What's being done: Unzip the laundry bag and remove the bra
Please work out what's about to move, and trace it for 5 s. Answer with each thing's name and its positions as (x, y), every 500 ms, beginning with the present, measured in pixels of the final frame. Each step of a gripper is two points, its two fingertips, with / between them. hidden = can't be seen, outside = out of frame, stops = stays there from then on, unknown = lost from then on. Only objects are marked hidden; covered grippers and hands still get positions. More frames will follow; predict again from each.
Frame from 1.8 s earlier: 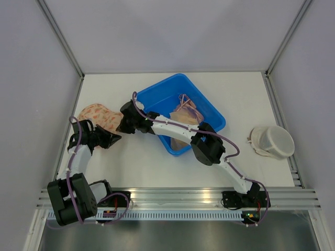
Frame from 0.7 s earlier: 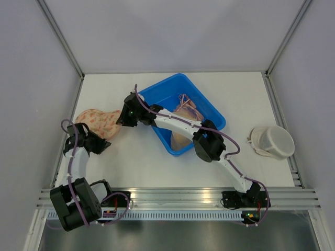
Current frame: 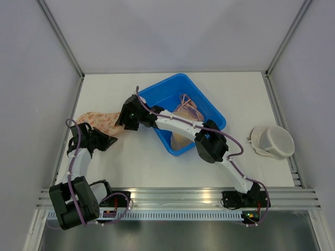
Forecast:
peach floral laundry bag: (102, 124) (102, 124) (102, 124) (104, 124) (105, 123) (107, 124) (108, 124) stops
robot's left gripper: (116, 139)/(116, 139) (117, 138)/(117, 138) (117, 135)/(117, 135) (113, 138)/(113, 138) (98, 144)/(98, 144) (107, 138)/(108, 135) (112, 139)/(114, 135) (112, 136)/(114, 132) (110, 133)/(112, 130) (111, 131)/(113, 128) (115, 132)/(116, 132)
robot's right gripper: (116, 125)/(124, 127) (115, 129)/(123, 132) (115, 130)/(122, 133) (119, 130)/(119, 130) (125, 126)/(125, 126) (123, 127)/(123, 127) (119, 122)/(119, 122) stops

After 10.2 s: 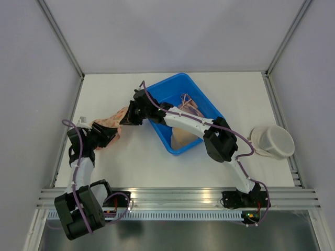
robot's left gripper: (115, 134)/(117, 129) (116, 131)/(117, 129) (117, 130)/(117, 130) (112, 131)/(112, 131) (113, 133)/(113, 132) (114, 135)/(117, 130) (114, 133)/(117, 129) (115, 130)/(116, 129) (116, 129)/(116, 129) (112, 133)/(112, 133) (104, 138)/(104, 138)

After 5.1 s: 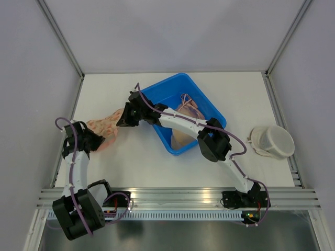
peach floral laundry bag: (106, 129) (107, 130) (107, 131) (108, 129) (110, 125) stops
robot's left gripper: (104, 138)/(104, 138) (108, 137)/(108, 137) (110, 135)/(110, 135) (110, 137)/(110, 137) (105, 141)/(105, 141) (106, 139)/(106, 139) (108, 136)/(108, 136) stops
robot's right gripper: (118, 124)/(119, 124) (117, 126)/(126, 129) (113, 129)/(122, 132) (118, 129)/(118, 129) (121, 125)/(121, 125) (118, 125)/(125, 127) (113, 125)/(123, 129) (113, 129)/(122, 134) (112, 129)/(120, 134) (111, 129)/(120, 134) (110, 129)/(116, 132)

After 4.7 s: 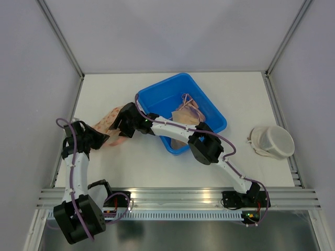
robot's left gripper: (108, 136)/(108, 136) (107, 136)/(107, 136) (104, 142)/(104, 142) (100, 139)/(103, 134) (104, 147)/(108, 141) (107, 144)/(107, 143) (102, 138)/(102, 138) (106, 135)/(106, 135) stops
robot's right gripper: (110, 129)/(119, 134) (112, 129)/(112, 129) (112, 128)/(112, 128) (114, 126)/(114, 126) (115, 128)/(115, 128) (116, 128)/(116, 128) (116, 127)/(116, 127) (117, 127)/(117, 127) (115, 128)/(119, 129) (108, 134)/(112, 132) (111, 142)/(116, 137)

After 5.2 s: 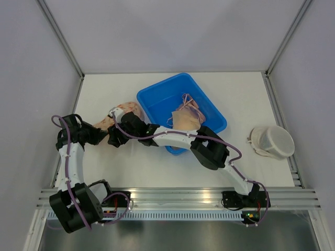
robot's left gripper: (107, 132)/(107, 132) (108, 132)/(108, 132) (107, 131)/(107, 131) (105, 130)/(105, 130) (101, 130)/(102, 129) (106, 139)/(107, 136) (108, 143)/(109, 140) (112, 151)/(114, 145) (115, 146)/(116, 142) (116, 140)/(117, 138) (117, 137)/(118, 133)
robot's right gripper: (109, 142)/(115, 136) (110, 136)/(115, 131) (112, 134)/(112, 134) (111, 133)/(111, 133) (112, 131)/(112, 131) (114, 127)/(114, 127) (118, 134)/(119, 134) (121, 133)/(124, 133) (122, 133)/(127, 132) (123, 133)/(131, 133) (121, 133)/(130, 135)

